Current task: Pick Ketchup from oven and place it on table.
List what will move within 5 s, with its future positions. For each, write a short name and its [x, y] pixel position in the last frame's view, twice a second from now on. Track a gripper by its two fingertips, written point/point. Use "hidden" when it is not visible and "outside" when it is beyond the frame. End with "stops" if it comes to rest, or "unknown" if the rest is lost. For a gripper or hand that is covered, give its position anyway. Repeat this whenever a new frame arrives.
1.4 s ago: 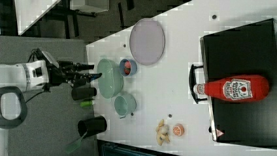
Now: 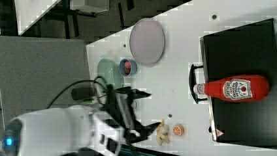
red ketchup bottle: [236, 88] [236, 88] [236, 90] [237, 92] [210, 85] [181, 79] [154, 73] [145, 81] [135, 90] [144, 92] [160, 91]
robot gripper: [151, 95]/[161, 123] [191, 82]/[198, 113] [218, 76]/[223, 108] [235, 76]/[238, 108] [210, 70]/[214, 101] [183, 65]/[187, 93] [158, 60]/[162, 87] [146, 71]/[151, 91] [135, 81]/[141, 95] [143, 85]/[151, 96] [157, 83]/[166, 95]

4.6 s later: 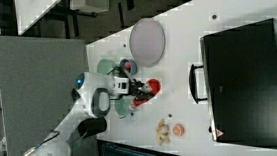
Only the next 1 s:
red ketchup bottle: [148, 92] [160, 91] [160, 90]
robot gripper: [146, 85]/[154, 95] [155, 82]/[163, 95] [136, 76]/[145, 91]

